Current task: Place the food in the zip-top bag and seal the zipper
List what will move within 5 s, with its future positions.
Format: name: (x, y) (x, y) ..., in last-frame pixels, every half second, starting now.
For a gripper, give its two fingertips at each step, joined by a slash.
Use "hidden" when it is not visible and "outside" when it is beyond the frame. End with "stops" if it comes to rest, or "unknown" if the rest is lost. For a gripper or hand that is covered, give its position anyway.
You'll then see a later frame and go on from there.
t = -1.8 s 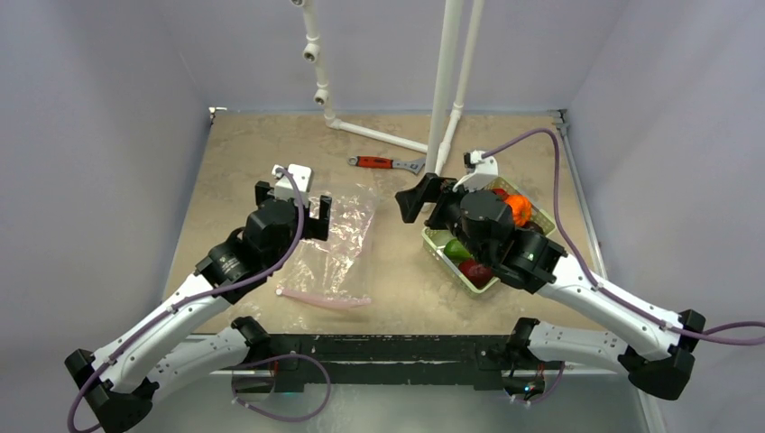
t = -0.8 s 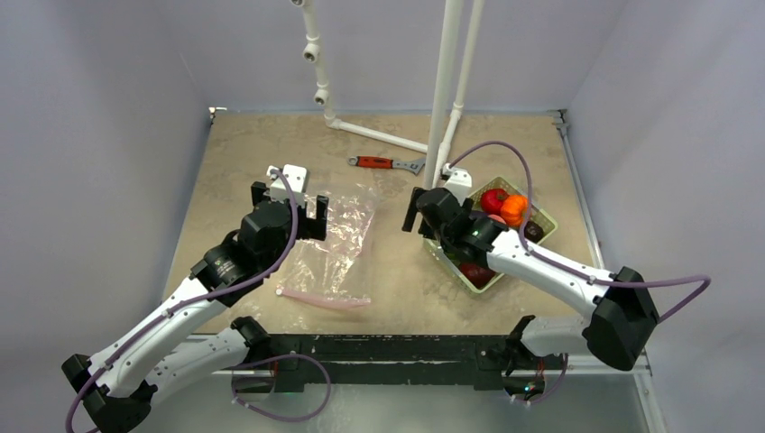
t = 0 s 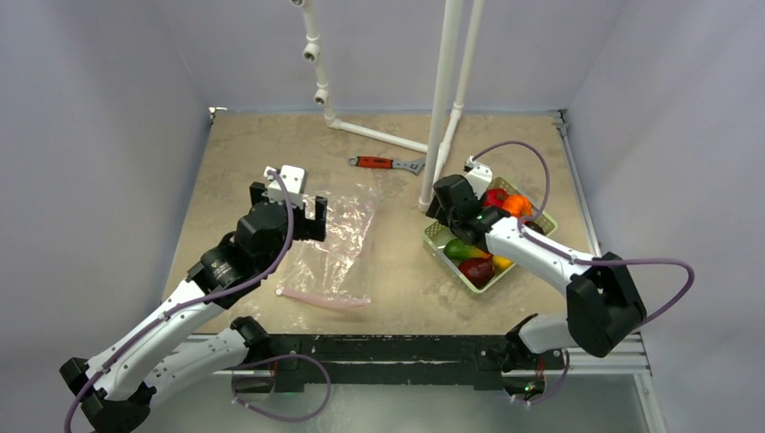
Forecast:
green basket of toy produce: (490, 236) (489, 235) (486, 225) (482, 212) (478, 222) (467, 245) (459, 259) (451, 257) (448, 249) stops
pink-orange peach: (494, 227) hidden hidden (489, 204) (485, 215) (473, 239) (466, 252) hidden (451, 244) hidden hidden
small orange pumpkin: (516, 209) (516, 209) (505, 195) (486, 176) (481, 187) (468, 210) (456, 223) (449, 221) (448, 215) stops
robot's right gripper: (434, 206)/(456, 215) (435, 206)/(450, 213) (440, 210)/(446, 213) (443, 214)/(443, 214) (438, 224)/(438, 224) (425, 253)/(425, 253) (412, 277)/(413, 277) (406, 274)/(407, 274) (409, 256)/(409, 256) (405, 254)/(406, 254) (400, 255)/(412, 256)

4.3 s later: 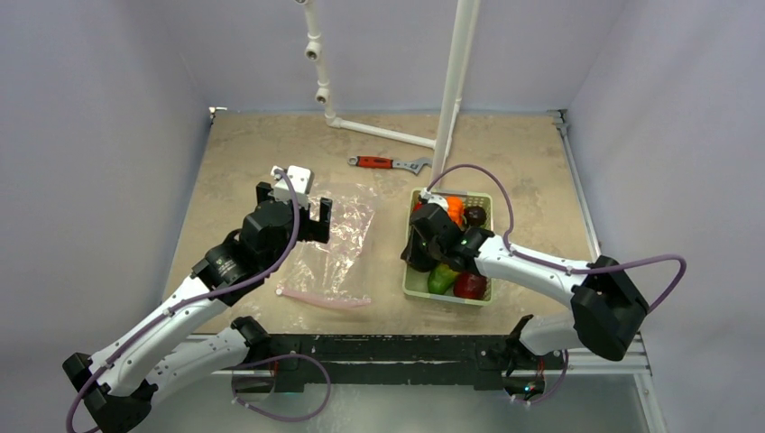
clear zip-top bag with pink zipper: (333, 248) (333, 248) (333, 248) (333, 248) (333, 248) (333, 248) (332, 246) (331, 241) (341, 232) (356, 220) (374, 207)
robot's left gripper: (288, 200)/(328, 211) (288, 200)/(328, 211) (288, 200)/(328, 211) (288, 201)/(328, 211) (288, 201)/(328, 212) (288, 201)/(328, 212) (288, 201)/(328, 212) (288, 201)/(328, 212) (292, 203)/(332, 215) (302, 214)/(339, 231) (315, 222)/(347, 244)
robot's right gripper: (406, 254)/(406, 254) (401, 255)/(406, 256) (397, 251)/(412, 252) (375, 267)/(391, 267) (350, 306)/(373, 304) (355, 311)/(382, 313) (350, 286)/(374, 293) (354, 284)/(358, 285) (357, 270)/(357, 270) (359, 253)/(359, 253) (368, 228)/(368, 228)

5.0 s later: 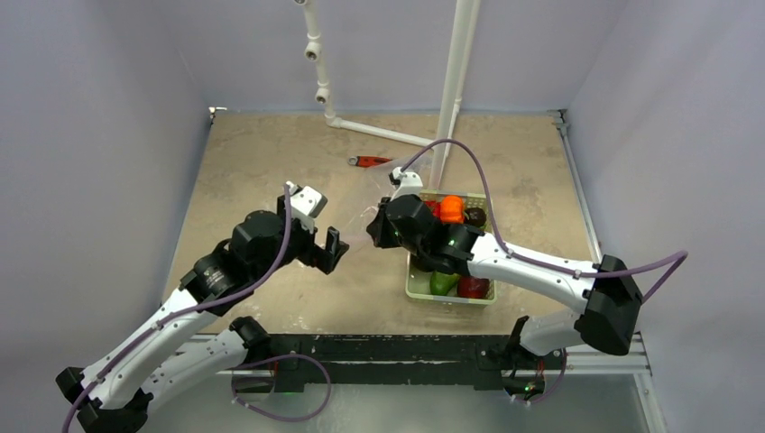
clear zip-top bag with pink zipper: (375, 206) (377, 204) (378, 204) (375, 207) (366, 215) (350, 220) (335, 217) (324, 207) (320, 203) (334, 209) (337, 209)
robot's left gripper: (315, 222)/(347, 245) (320, 225)/(349, 247) (320, 218)/(346, 237) (328, 221)/(343, 232) (331, 226)/(332, 227) (315, 212)/(316, 213) (297, 204)/(299, 204) (282, 196)/(283, 196) (303, 210)/(304, 211) (329, 213)/(330, 214) (335, 212)/(337, 213)
robot's right gripper: (369, 227)/(369, 227) (370, 216)/(370, 216) (367, 215)/(367, 215) (361, 217)/(361, 217) (362, 214)/(362, 214) (349, 216)/(372, 211) (353, 203)/(376, 197) (348, 212)/(369, 205) (346, 225)/(368, 222) (346, 226)/(367, 226) (348, 228)/(358, 229)

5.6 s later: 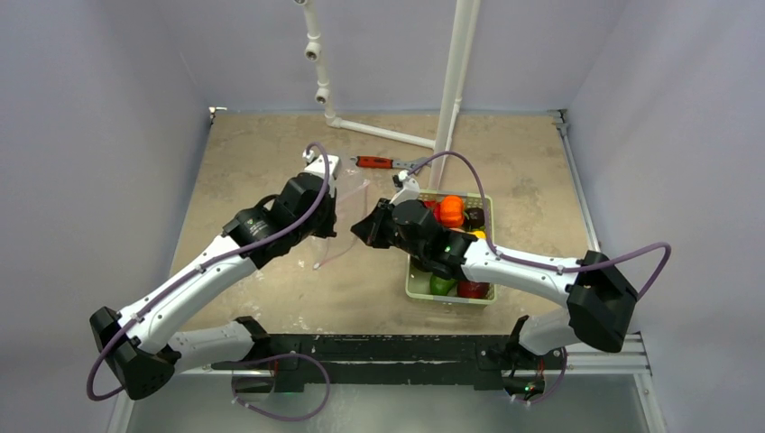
clear zip-top bag with pink zipper: (339, 214) (337, 208) (332, 208) (313, 201) (311, 210) (310, 219) (308, 227) stops
small orange pumpkin: (452, 212) (452, 212) (452, 212) (452, 212) (452, 212) (452, 212) (452, 212) hidden hidden (451, 212) (434, 215)
robot's left gripper: (332, 217)/(334, 217) (324, 213)/(331, 215) (325, 212)/(326, 212) (296, 207)/(298, 207) (291, 222)/(293, 222) (303, 230)/(305, 230) (312, 225)/(313, 226) stops
robot's right gripper: (353, 227)/(353, 227) (351, 227)/(351, 227) (353, 231)/(353, 231) (355, 233)/(355, 233) (343, 236)/(344, 236) (348, 232)/(355, 232) (363, 221)/(381, 222) (399, 223)/(424, 229) (401, 241)/(421, 244) (401, 249)/(411, 250) (405, 252)/(405, 252)

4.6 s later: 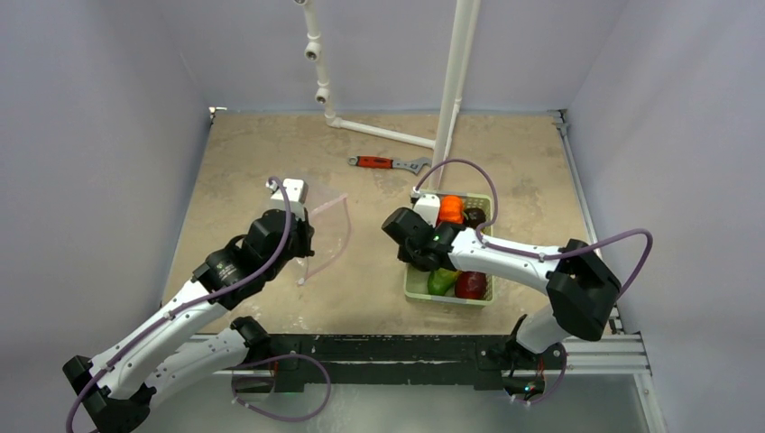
green basket of toy produce: (449, 246) (435, 251) (419, 248) (401, 238) (393, 229) stops
clear zip-top bag with pink zipper: (304, 231) (302, 227) (297, 225) (290, 222) stops
pink-orange peach: hidden hidden hidden (391, 227) (393, 224) (393, 223) (393, 223) (393, 222) (393, 222) (395, 215) (370, 221)
small orange pumpkin: (451, 212) (429, 216) (410, 213) (391, 205) (383, 196) stops
robot's left gripper: (310, 228)/(312, 228) (310, 228)/(311, 228) (298, 226)/(299, 226) (290, 226)/(291, 226) (290, 226)/(291, 226) (292, 226)/(293, 226) (296, 228)/(298, 228) stops
robot's right gripper: (406, 250)/(408, 250) (400, 257)/(400, 257) (372, 267)/(372, 267) (351, 259)/(351, 259) (350, 238)/(357, 237) (346, 222)/(368, 219) (369, 210)/(404, 209) (376, 208)/(411, 206) (379, 218)/(410, 216) (380, 211)/(410, 210) (348, 221)/(376, 213)

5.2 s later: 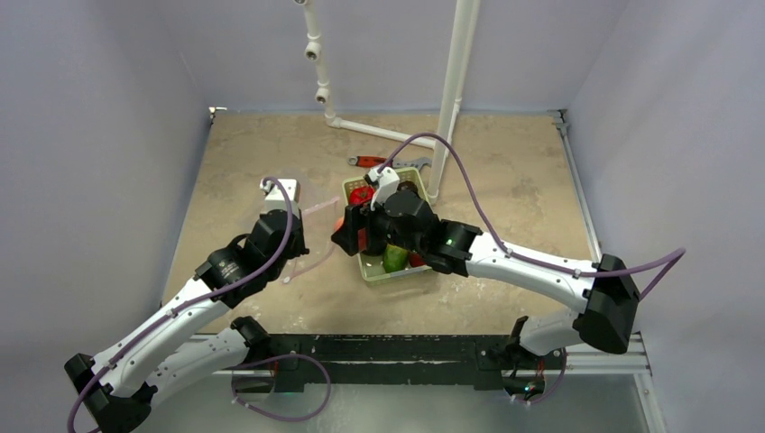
pink-orange peach: (350, 232) (334, 233) (327, 233) (320, 233) (253, 214) stops
robot's right gripper: (334, 235)/(360, 223) (319, 239)/(342, 224) (309, 238)/(333, 225) (304, 234)/(332, 222) (304, 229)/(335, 215) (325, 222)/(356, 209) (362, 200)/(395, 194) (371, 193)/(401, 190) (372, 186)/(399, 184) (374, 187)/(397, 185) (380, 186)/(394, 185)

